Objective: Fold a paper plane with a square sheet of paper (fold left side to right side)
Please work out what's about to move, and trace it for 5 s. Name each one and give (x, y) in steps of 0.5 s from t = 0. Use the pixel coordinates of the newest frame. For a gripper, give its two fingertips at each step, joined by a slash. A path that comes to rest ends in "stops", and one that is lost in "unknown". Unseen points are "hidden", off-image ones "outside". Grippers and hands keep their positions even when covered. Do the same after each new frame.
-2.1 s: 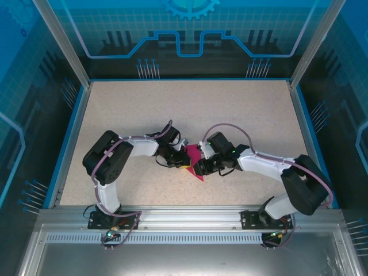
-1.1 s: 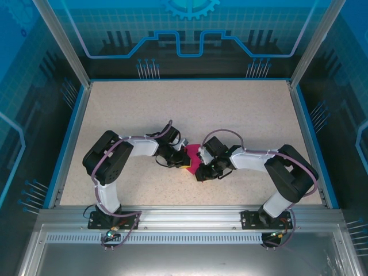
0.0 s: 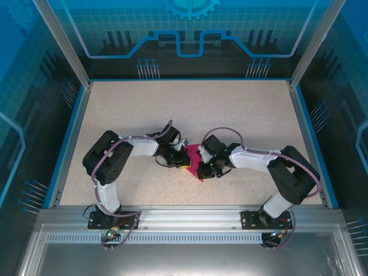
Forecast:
robot's left gripper: (190, 167)/(190, 167) (188, 164)/(189, 164) (194, 173)/(194, 173) (194, 175)/(194, 175) (194, 175)/(194, 175) (187, 167)/(187, 167) (180, 162)/(180, 162) (170, 159)/(174, 158) (176, 167)/(183, 164) (177, 168)/(184, 165) (179, 168)/(186, 165)
robot's right gripper: (199, 177)/(199, 177) (199, 178)/(199, 178) (199, 178)/(199, 178) (199, 178)/(199, 178) (199, 178)/(199, 178) (200, 178)/(200, 178) (200, 177)/(200, 177) (204, 172)/(208, 170) (200, 169)/(208, 165) (204, 166)/(204, 166) (205, 165)/(205, 165)

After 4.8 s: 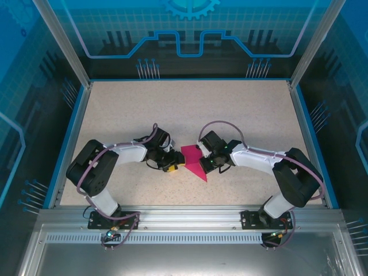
robot's left gripper: (178, 169)/(185, 165) (182, 168)/(187, 165) (186, 168)/(192, 165) (186, 165)/(193, 162) (191, 161)/(192, 161) (191, 160)/(193, 159) (191, 160)/(193, 159) (186, 160)/(191, 158) (176, 152)/(185, 147) (174, 156)/(181, 153) (181, 163)/(186, 160)
robot's right gripper: (204, 165)/(204, 165) (205, 165)/(205, 165) (205, 165)/(205, 165) (206, 164)/(206, 164) (206, 165)/(211, 162) (197, 176)/(203, 170) (197, 174)/(202, 169) (197, 169)/(197, 169) (196, 172)/(196, 172) stops

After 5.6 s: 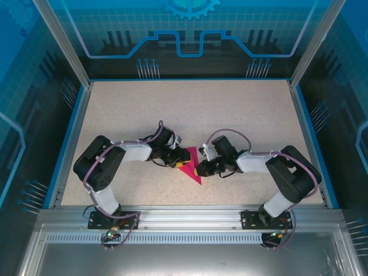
robot's right gripper: (196, 173)/(196, 173) (196, 172)/(197, 172) (193, 173)/(199, 170) (195, 175)/(198, 173) (195, 174)/(195, 174) (196, 174)/(196, 174) (195, 174)/(197, 173) (196, 165)/(201, 164) (194, 166)/(196, 166) (196, 166)/(196, 166) (198, 165)/(198, 165)

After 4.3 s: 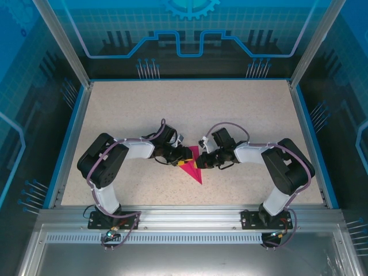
robot's left gripper: (186, 162)/(192, 159) (186, 162)/(192, 159) (186, 162)/(192, 159) (186, 162)/(192, 159) (187, 157)/(190, 156) (194, 157)/(196, 156) (192, 159)/(194, 158) stops
robot's right gripper: (195, 166)/(195, 166) (198, 166)/(198, 166) (199, 166)/(199, 166) (199, 166)/(199, 166) (200, 166)/(200, 166) (199, 166)/(199, 166) (200, 166)/(200, 166) (198, 160)/(203, 160) (194, 173)/(197, 173) (194, 175)/(198, 174) (196, 177)/(199, 176)

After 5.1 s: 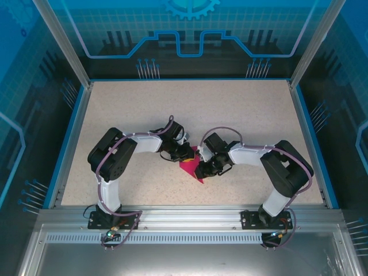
robot's left gripper: (192, 160)/(193, 159) (192, 160)/(193, 159) (192, 160)/(193, 159) (192, 160)/(193, 159) (192, 160)/(193, 159) (192, 160)/(193, 159) (192, 160)/(193, 159) (192, 159)/(193, 159) (191, 156)/(192, 156) (181, 140)/(183, 140) (173, 141)/(174, 140)
robot's right gripper: (197, 178)/(200, 177) (202, 179)/(205, 178) (194, 178)/(197, 177) (195, 179)/(198, 179) (197, 181)/(200, 180) (201, 184)/(203, 184) (198, 175)/(198, 175) stops

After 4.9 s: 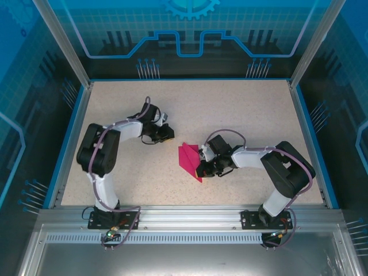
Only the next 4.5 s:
pink paper sheet: (190, 160) (190, 160) (190, 160) (190, 160) (191, 160) (191, 160) (192, 160) (193, 157) (192, 142) (193, 134)
robot's left gripper: (172, 138)/(174, 138) (192, 162)/(193, 162) (194, 167)/(195, 167) (193, 164)/(194, 164) (191, 157)/(193, 156) (178, 143)/(185, 141) (186, 157)/(192, 154) (194, 151)/(195, 151) (190, 126)/(190, 126) (191, 123)/(191, 123)
robot's right gripper: (198, 176)/(198, 176) (198, 176)/(198, 176) (198, 176)/(198, 176) (198, 176)/(198, 176) (198, 176)/(198, 176) (202, 163)/(213, 161) (214, 167)/(227, 165) (216, 166)/(231, 166) (217, 155)/(224, 157) (203, 156)/(207, 156)

